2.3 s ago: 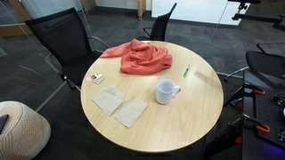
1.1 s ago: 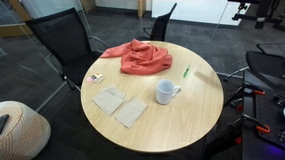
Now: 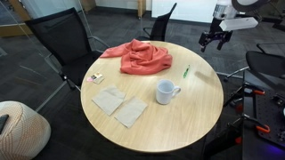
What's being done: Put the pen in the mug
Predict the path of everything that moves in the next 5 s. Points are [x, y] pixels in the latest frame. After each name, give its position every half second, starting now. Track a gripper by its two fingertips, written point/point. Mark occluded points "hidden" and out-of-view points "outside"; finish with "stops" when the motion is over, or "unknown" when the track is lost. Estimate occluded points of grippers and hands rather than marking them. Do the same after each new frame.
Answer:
green pen: [187, 72] [187, 72] [187, 72] [187, 72] [187, 72] [187, 72] [187, 72] [186, 65] [186, 59] [188, 53] [198, 48]
gripper: [217, 49]/[203, 51] [217, 49]/[203, 51] [212, 54]/[197, 54] [204, 60]/[190, 58] [200, 64]/[187, 62] [198, 66]/[185, 64] [194, 67]/[185, 65] [189, 66]/[188, 66] [188, 60]/[187, 60] [188, 47]/[187, 47] [192, 42]/[191, 42]

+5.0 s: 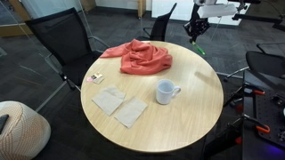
green pen: [198, 48] [203, 47] [208, 46] [210, 46] [205, 50] [198, 56] [191, 59] [185, 63] [183, 66] [181, 67] [179, 68]
gripper: [192, 42]/[191, 42] [191, 42]/[189, 42] [191, 44]/[190, 45] [193, 44]/[192, 45] [189, 48]/[189, 49] [180, 59]/[181, 60] [176, 62]/[177, 63] [173, 62]/[175, 63] [174, 65]/[176, 65] stops

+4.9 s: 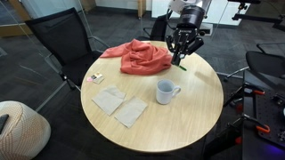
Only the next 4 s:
green pen: [180, 67] [177, 70] [168, 75] [167, 75] [167, 77] [168, 81] [167, 83] [166, 85] [164, 87]
gripper: [173, 65]/[176, 65] [170, 67]/[173, 68] [164, 72]/[167, 73] [161, 70]/[163, 71] [162, 73]/[164, 74] [163, 77]/[165, 78] [163, 79]/[164, 80] [160, 80]/[166, 84] [158, 76]/[171, 84]

